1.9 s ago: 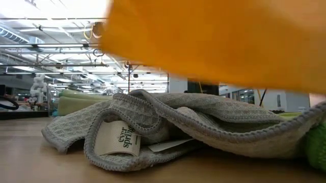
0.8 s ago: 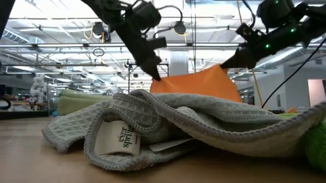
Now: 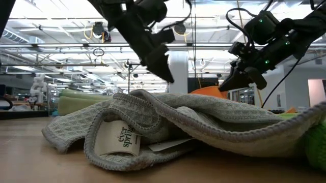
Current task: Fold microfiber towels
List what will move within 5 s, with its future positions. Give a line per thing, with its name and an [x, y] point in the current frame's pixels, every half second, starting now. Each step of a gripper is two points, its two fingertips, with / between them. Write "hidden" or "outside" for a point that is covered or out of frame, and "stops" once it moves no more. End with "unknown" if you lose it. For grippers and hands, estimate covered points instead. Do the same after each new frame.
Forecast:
orange microfiber towel: [201, 111] [201, 111] [201, 111] [191, 98] [188, 101] [192, 102] [196, 105] [199, 110] [199, 114] hidden hidden
robot's left gripper: [169, 81]/[173, 82] [172, 112]/[172, 114] [172, 113]/[172, 113] [155, 66]/[155, 66] [151, 73]/[151, 73] [144, 77]/[144, 77] [138, 86]/[138, 86] [139, 95]/[139, 95] [138, 96]/[138, 96] [134, 99]/[133, 98] [147, 89]/[148, 88]
robot's right gripper: [220, 89]/[220, 89] [220, 89]/[220, 89] [220, 89]/[220, 89] [212, 67]/[212, 67] [217, 73]/[217, 73] [235, 81]/[235, 81] [252, 86]/[252, 86] [266, 98]/[266, 98] [271, 96]/[270, 98] [268, 90]/[259, 99] [250, 85]/[242, 91]

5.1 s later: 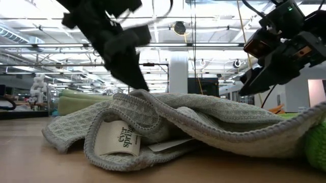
robot's left gripper: [146, 94]/[148, 93] [138, 125]/[139, 125] [148, 79]/[149, 77] [149, 90]/[152, 88] [144, 111]/[146, 110] [135, 118]/[135, 118] [139, 111]/[139, 111] [139, 101]/[139, 101] [138, 103]/[138, 103] [140, 98]/[140, 99] [146, 96]/[146, 96]
robot's right gripper: [249, 87]/[241, 93] [246, 115]/[242, 116] [235, 99]/[232, 100] [228, 100]/[227, 101] [235, 108]/[234, 109] [235, 108]/[235, 110] [231, 104]/[232, 107] [237, 111]/[237, 113] [233, 120]/[233, 120] [226, 105]/[226, 105] [227, 105]/[227, 105]

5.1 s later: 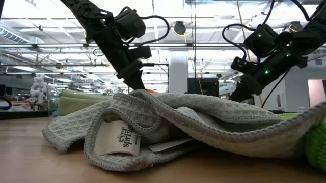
orange microfiber towel: [194, 111] [192, 93] [192, 102] [186, 105] [186, 105] [186, 105] [186, 105] [186, 105] [187, 102] [192, 88] [198, 52]
robot's left gripper: [146, 96]/[146, 96] [145, 65]/[145, 65] [147, 76]/[147, 76] [154, 79]/[154, 79] [155, 78]/[155, 78] [154, 79]/[155, 79] [128, 97]/[133, 98] [127, 111]/[136, 108] [127, 122]/[135, 119] [136, 109]/[136, 109] outside
robot's right gripper: [227, 103]/[227, 103] [228, 76]/[228, 76] [237, 100]/[237, 100] [200, 64]/[199, 66] [160, 77]/[160, 78] [155, 85]/[155, 85] [155, 85]/[155, 85] [155, 84]/[155, 84] [154, 83]/[154, 83] [159, 71]/[159, 71] outside

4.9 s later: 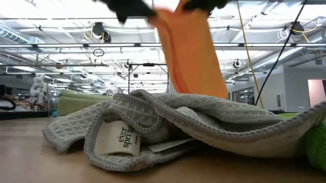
orange microfiber towel: [194, 62] [203, 55] [198, 93] [198, 99] [198, 100] [198, 95] [198, 95] [199, 98] [200, 101] [199, 105] [199, 107]
robot's left gripper: [156, 18]/[157, 18] [152, 24]/[152, 24] [167, 72]/[167, 72] [174, 65]/[174, 65] [173, 79]/[173, 79] [169, 70]/[169, 70] [171, 69]/[171, 69] [171, 80]/[171, 80] [169, 88]/[169, 88] [168, 95]/[168, 95] [172, 94]/[173, 94]
robot's right gripper: [182, 11]/[182, 11] [201, 2]/[201, 2] [201, 73]/[201, 73] [206, 79]/[206, 79] [213, 86]/[213, 86] [206, 72]/[206, 72] [207, 65]/[207, 65] [213, 76]/[213, 76] [220, 92]/[220, 92] [226, 98]/[225, 98] [226, 98]/[224, 99]

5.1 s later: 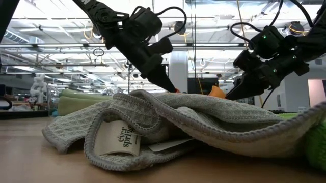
orange microfiber towel: [200, 108] [200, 108] [202, 109] [203, 110] hidden hidden hidden [196, 94] [194, 90] [193, 95] [193, 100]
robot's left gripper: [174, 92]/[175, 92] [171, 102]/[172, 104] [175, 100]/[175, 101] [177, 99]/[177, 99] [177, 99]/[177, 99] [175, 97]/[177, 100] [179, 101]/[179, 101] [176, 74]/[176, 74] [174, 75]/[174, 75] [174, 82]/[174, 82] [175, 90]/[176, 90]
robot's right gripper: [226, 98]/[224, 99] [227, 101]/[227, 101] [230, 98]/[226, 99] [234, 100]/[228, 98] [226, 110]/[224, 109] [225, 110]/[224, 110] [222, 107]/[222, 107] [216, 72]/[216, 72] [212, 72]/[212, 72] [209, 84]/[209, 84] [214, 95]/[214, 95]

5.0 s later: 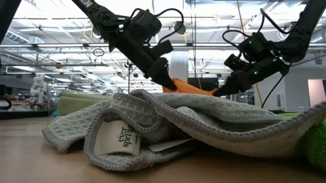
robot's left gripper: [175, 90]/[176, 90] [179, 94]/[179, 94] [180, 101]/[180, 101] [181, 91]/[181, 89] [185, 105]/[188, 104] [182, 89]/[183, 88] [176, 100]/[179, 100] [172, 99]/[181, 96] [175, 98]/[184, 94] [176, 112]/[186, 109] [174, 117]/[179, 116]
robot's right gripper: [214, 95]/[214, 95] [223, 100]/[223, 100] [225, 106]/[224, 106] [231, 95]/[228, 98] [219, 95]/[218, 96] [230, 119]/[230, 119] [226, 94]/[225, 94] [220, 93]/[220, 95] [223, 98]/[223, 99] [224, 99]/[224, 99] [219, 92]/[219, 93]

